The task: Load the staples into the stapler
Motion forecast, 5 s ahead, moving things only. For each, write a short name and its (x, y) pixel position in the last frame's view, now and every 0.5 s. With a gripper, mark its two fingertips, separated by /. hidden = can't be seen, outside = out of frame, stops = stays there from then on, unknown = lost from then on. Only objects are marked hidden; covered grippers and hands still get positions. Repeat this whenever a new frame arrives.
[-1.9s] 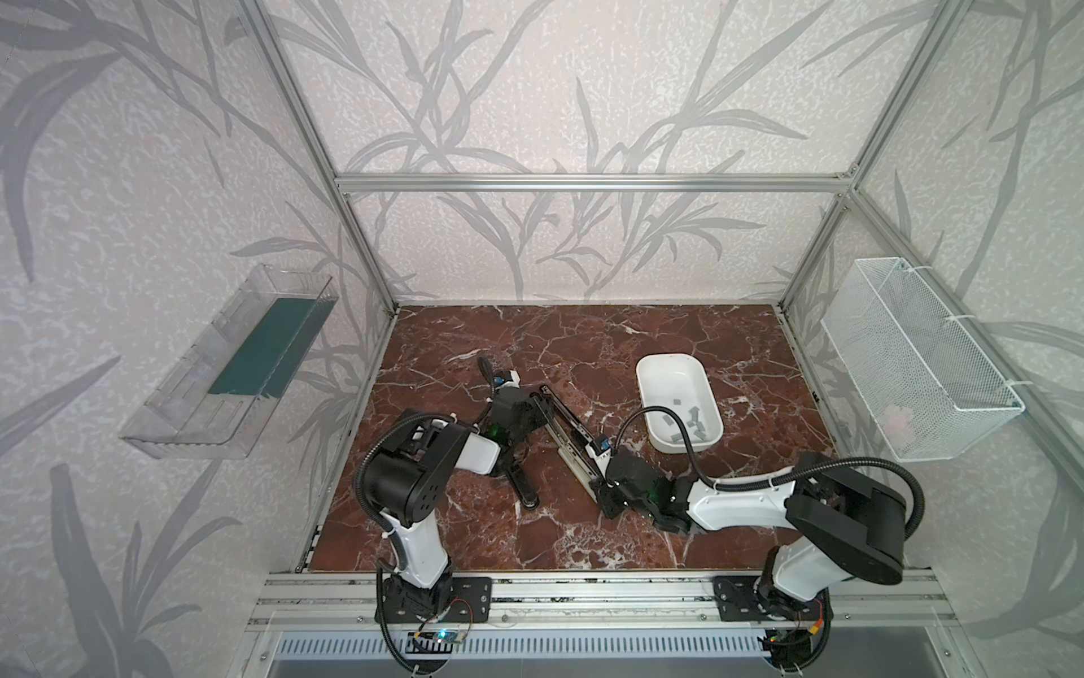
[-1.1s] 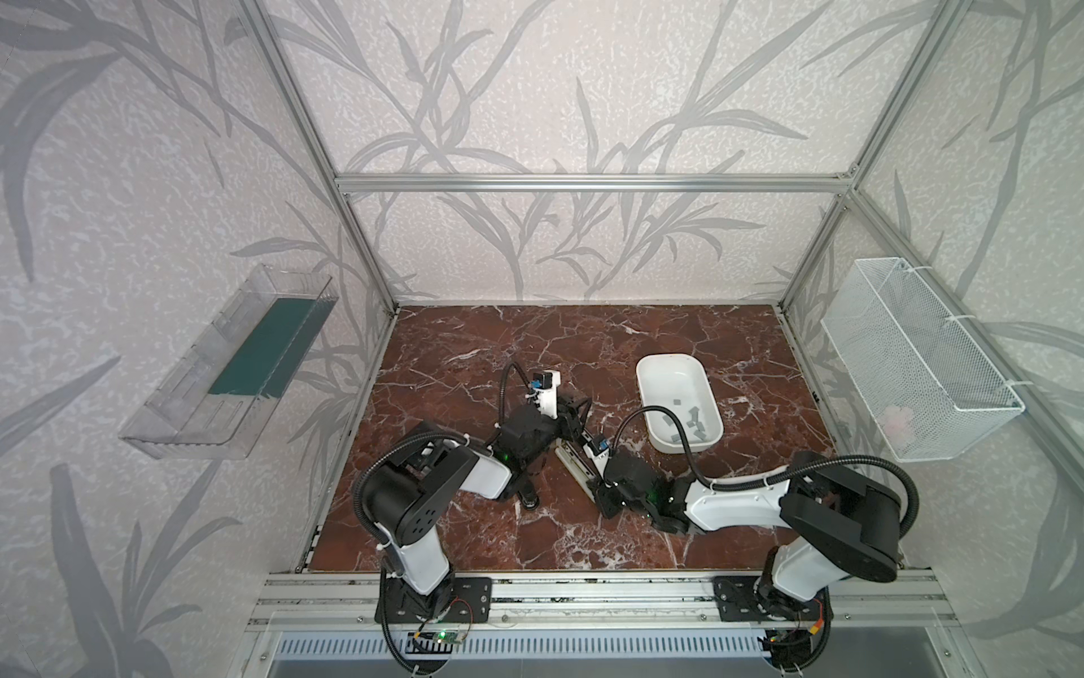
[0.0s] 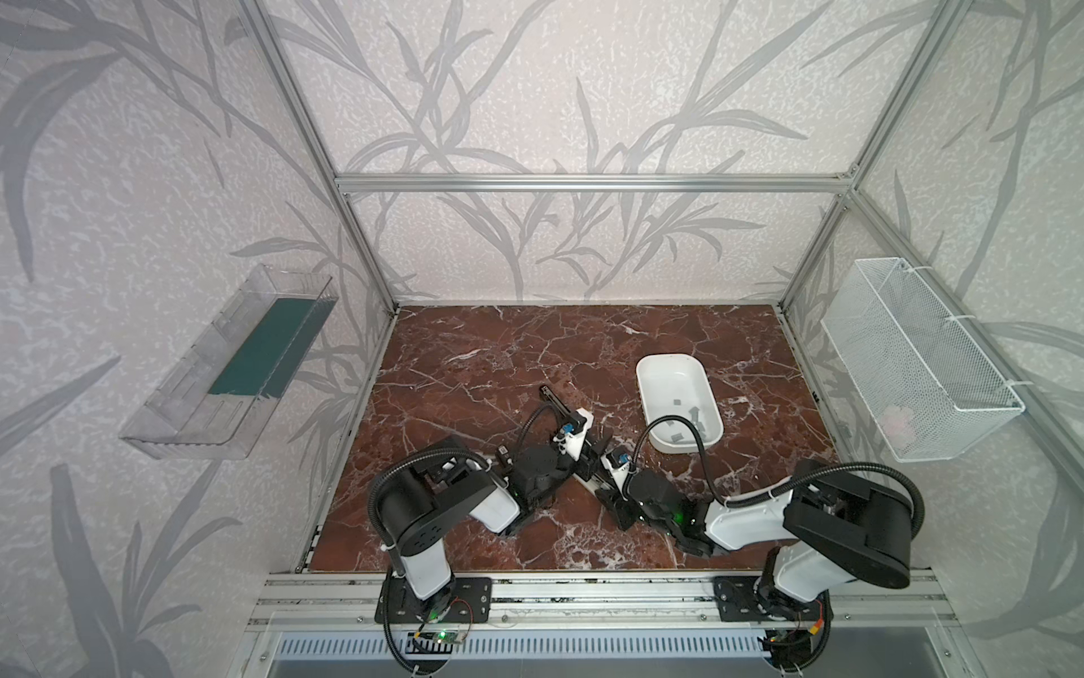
robot's left gripper: (594, 421)/(612, 436) (598, 429)/(620, 450) (600, 434)/(625, 461) (611, 442)/(634, 478) (602, 437)/(628, 473) (592, 424)/(603, 430) (581, 433)/(593, 438) (579, 437)/(592, 442) (581, 445)/(592, 449) (575, 444)/(588, 448) (539, 406)/(563, 404)
robot's right gripper: (596, 494)/(607, 484) (606, 497)/(620, 486) (614, 496)/(623, 489) (616, 487)/(623, 482) (623, 486)/(633, 479) (614, 465)/(623, 458) (593, 471)/(604, 465) (586, 471)/(596, 469) (587, 479)/(595, 476) (586, 485)/(596, 481) (614, 456)/(634, 448)

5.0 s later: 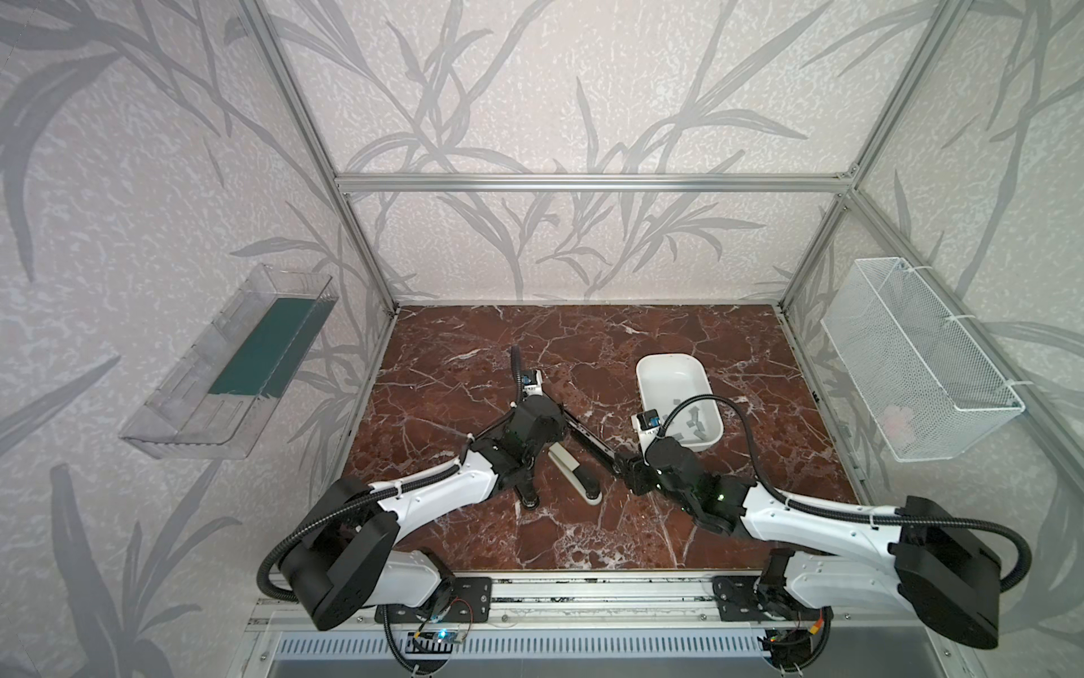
black stapler: (586, 439) (583, 437) (583, 432) (583, 431) (583, 432) (581, 432) (583, 434) (593, 443) (605, 452) (614, 457) (619, 461)
robot's left gripper: (539, 406)/(563, 404) (521, 416)/(549, 408) (524, 422)/(548, 413) (544, 418)/(565, 408) (552, 398)/(570, 387) (545, 387)/(560, 378) (563, 375)/(575, 372) (583, 380)/(598, 384) (600, 394)/(615, 402) (611, 398)/(626, 408) (628, 412)/(645, 428)
robot's right gripper: (614, 456)/(634, 448) (600, 464)/(618, 454) (604, 465)/(609, 462) (600, 464)/(605, 462) (597, 466)/(602, 463) (594, 470)/(599, 467) (598, 467)/(602, 464) (604, 464)/(608, 461) (613, 468)/(623, 462) (628, 478)/(641, 470) (634, 478)/(641, 473)

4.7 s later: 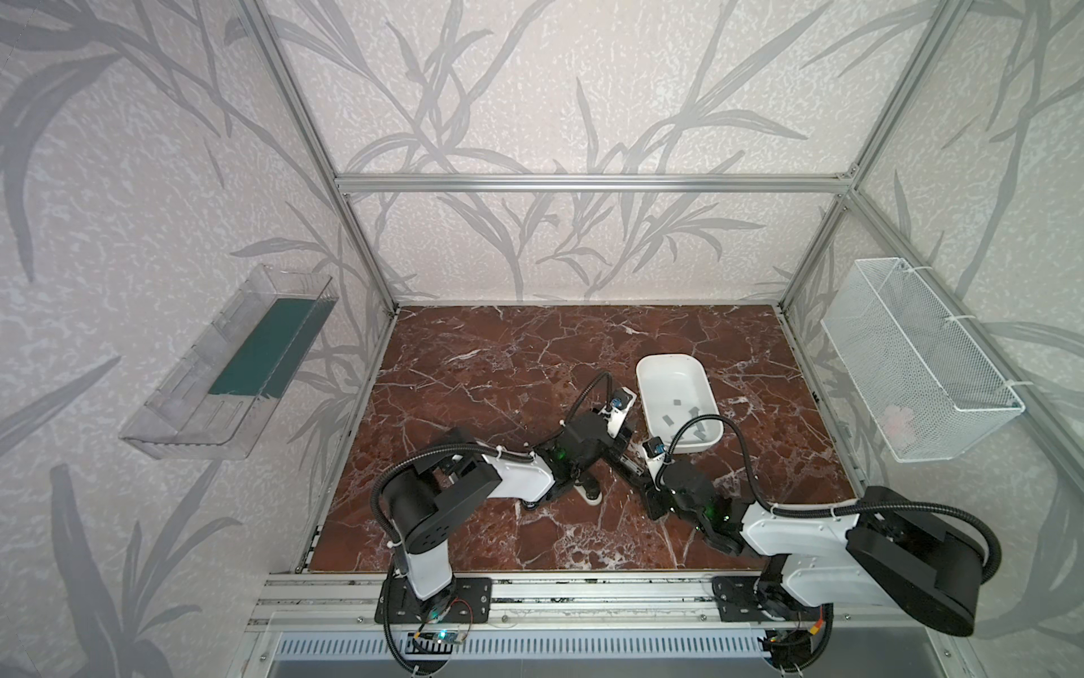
robot's left gripper: (623, 407)/(638, 419) (626, 417)/(647, 438) (633, 437)/(651, 463) (638, 446)/(656, 482) (639, 425)/(654, 444) (612, 419)/(623, 423) (621, 440)/(632, 444) (599, 409)/(620, 415) (428, 385)/(464, 374) (400, 422)/(435, 405) (412, 411)/(452, 399)
robot's right gripper: (632, 479)/(641, 473) (638, 478)/(645, 474) (640, 478)/(646, 475) (653, 477)/(661, 474) (651, 469)/(659, 466) (626, 468)/(632, 464) (622, 473)/(627, 470) (635, 457)/(664, 448) (749, 369)/(791, 387) (755, 404)/(795, 424) (733, 395)/(773, 406)

